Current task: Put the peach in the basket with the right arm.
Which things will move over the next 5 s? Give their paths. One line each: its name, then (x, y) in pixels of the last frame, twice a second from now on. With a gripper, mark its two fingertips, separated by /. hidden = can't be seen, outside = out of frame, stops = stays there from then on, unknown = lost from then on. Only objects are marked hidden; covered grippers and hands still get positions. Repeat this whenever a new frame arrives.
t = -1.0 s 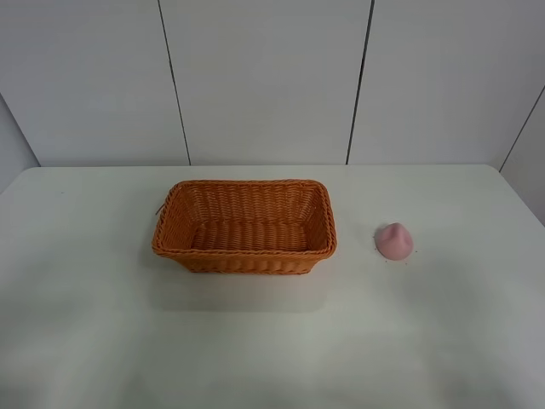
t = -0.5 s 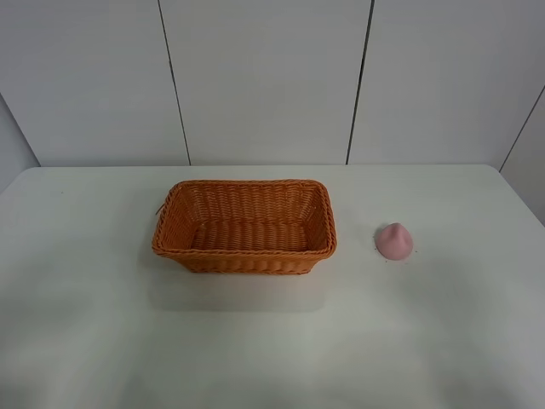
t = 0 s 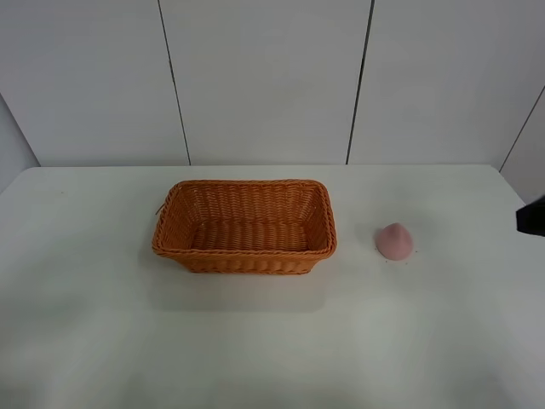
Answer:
pink peach: (395, 241) (395, 241) (395, 241) (395, 241) (395, 241) (399, 235) (414, 189) (409, 158) (314, 174) (251, 197) (247, 226)
black robot gripper: outside (410, 210)/(468, 209) (384, 218)/(437, 215) (374, 233)/(422, 229) (374, 246)/(414, 242) (394, 237)/(401, 232) (408, 192)/(414, 188) (403, 162)/(409, 157) (309, 176)/(315, 171) (244, 200)/(251, 194) (231, 229)/(247, 219)

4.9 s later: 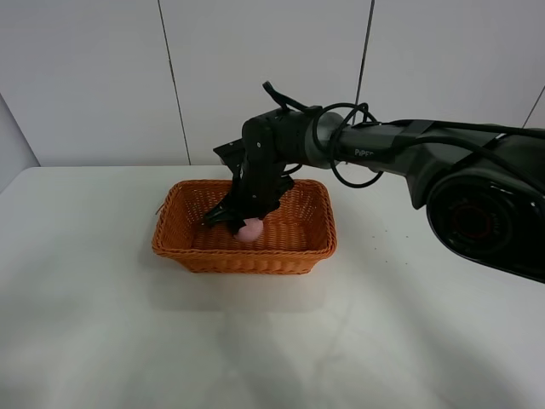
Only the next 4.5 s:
black robot gripper: (234, 233)/(244, 226) (218, 206)/(264, 186) (249, 162)/(296, 147) (331, 138)/(378, 132) (387, 132)/(436, 132) (415, 139)/(469, 140) (455, 204)/(522, 204) outside outside outside

